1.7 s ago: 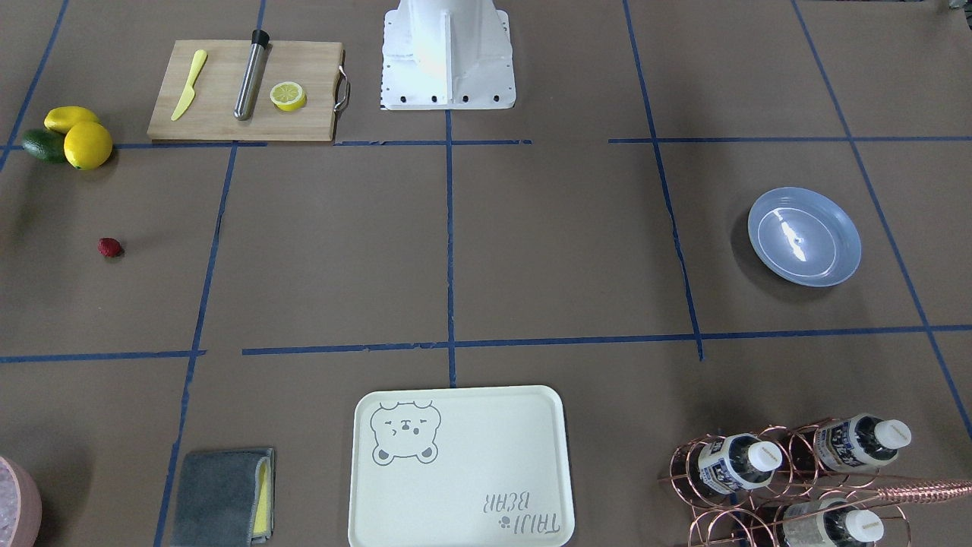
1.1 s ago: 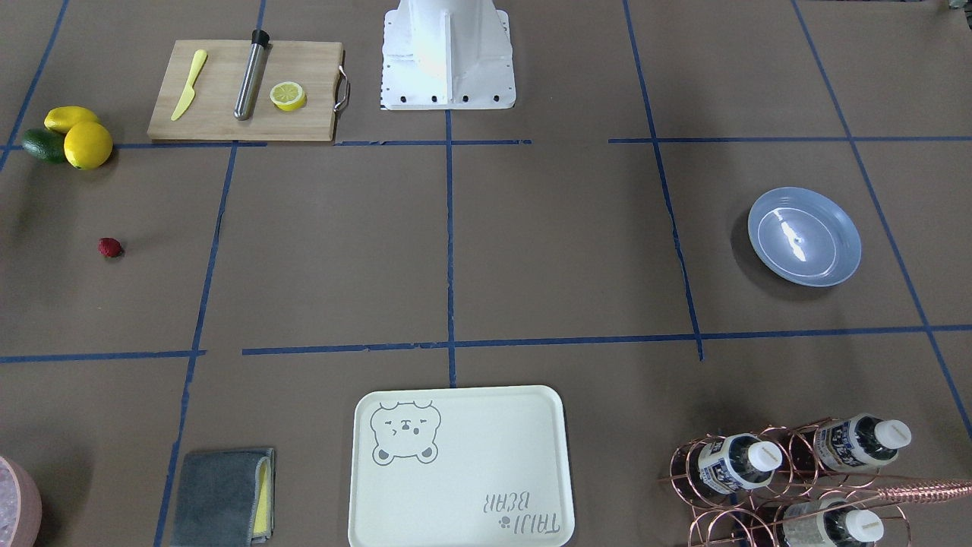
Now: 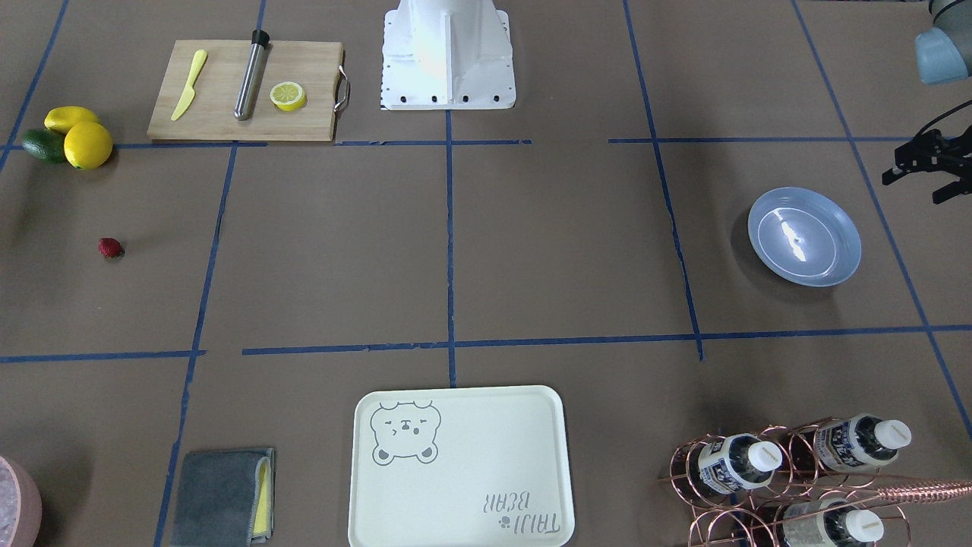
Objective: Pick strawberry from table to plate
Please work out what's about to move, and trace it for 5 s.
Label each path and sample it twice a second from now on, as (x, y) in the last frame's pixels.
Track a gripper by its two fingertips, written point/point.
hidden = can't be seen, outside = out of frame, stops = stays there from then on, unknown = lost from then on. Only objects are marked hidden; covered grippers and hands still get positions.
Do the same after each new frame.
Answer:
blue plate: (803, 237) (803, 237) (803, 237) (803, 237) (803, 237) (776, 234) (737, 229) (654, 218) (510, 199) (458, 200) (449, 205)
robot's left gripper: (931, 199)/(884, 181) (904, 232)/(862, 220) (883, 245)/(842, 233) (866, 246)/(829, 233) (859, 245)/(830, 236) (842, 244)/(837, 242) (807, 240)/(804, 239) (706, 214)/(704, 213) (541, 190)/(539, 190) (507, 200)/(504, 200) (492, 208)/(490, 208)

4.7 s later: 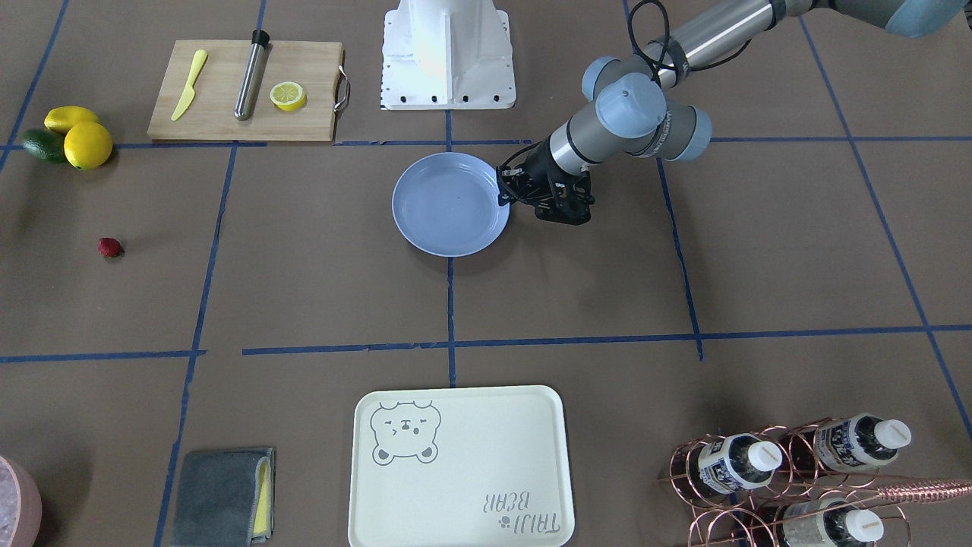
red strawberry: (109, 248) (109, 248) (109, 248) (109, 248) (109, 248) (109, 248) (109, 248) (109, 248) (117, 241) (126, 234) (227, 224)
robot's left gripper: (499, 204)/(497, 203) (492, 210)/(490, 209) (501, 209)/(485, 206) (524, 193)/(496, 186) (542, 184)/(513, 176) (545, 184)/(516, 176) (549, 185)/(520, 178) (550, 185)/(521, 178) (550, 185)/(521, 178) (551, 184)/(522, 176) (593, 192)/(564, 184)
robot's right gripper: outside outside outside (15, 189)/outside (95, 213)/(38, 220) (117, 234)/(63, 241) (127, 243)/(75, 251) (131, 248)/(85, 255) (127, 251)/(98, 255) (142, 236)/(122, 239) (270, 196)/(252, 198)

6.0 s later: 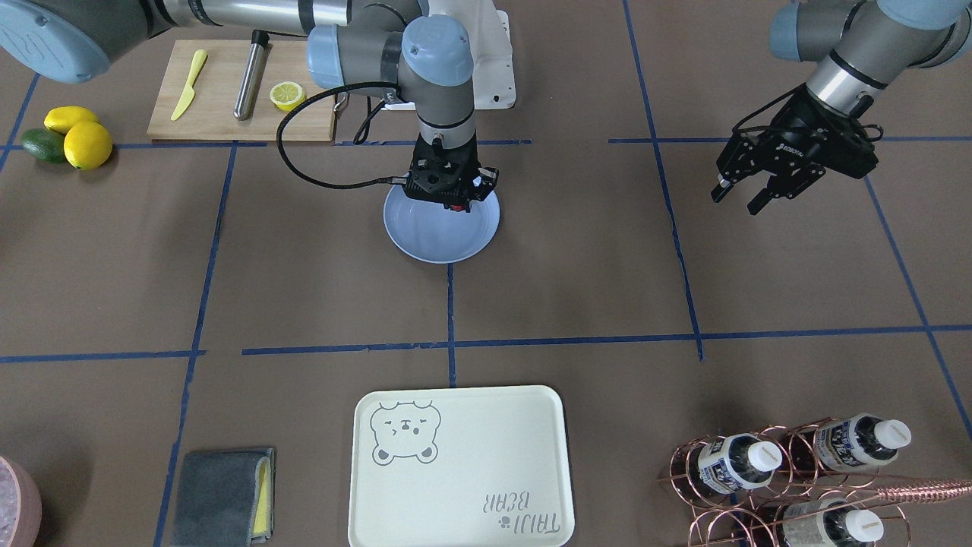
robot's left gripper: (748, 212)/(714, 200) (751, 213)/(716, 201) (751, 213)/(715, 201) (750, 213)/(714, 201) (750, 214)/(714, 202) (750, 214)/(714, 202) (768, 211)/(732, 197) (893, 207)/(851, 191) outside outside outside
robot's right gripper: (465, 210)/(447, 207) (460, 216)/(442, 212) (454, 218)/(436, 214) (449, 220)/(432, 216) (451, 220)/(429, 216) (465, 219)/(416, 210) (409, 199)/(357, 193) (233, 195)/(174, 195) outside outside outside

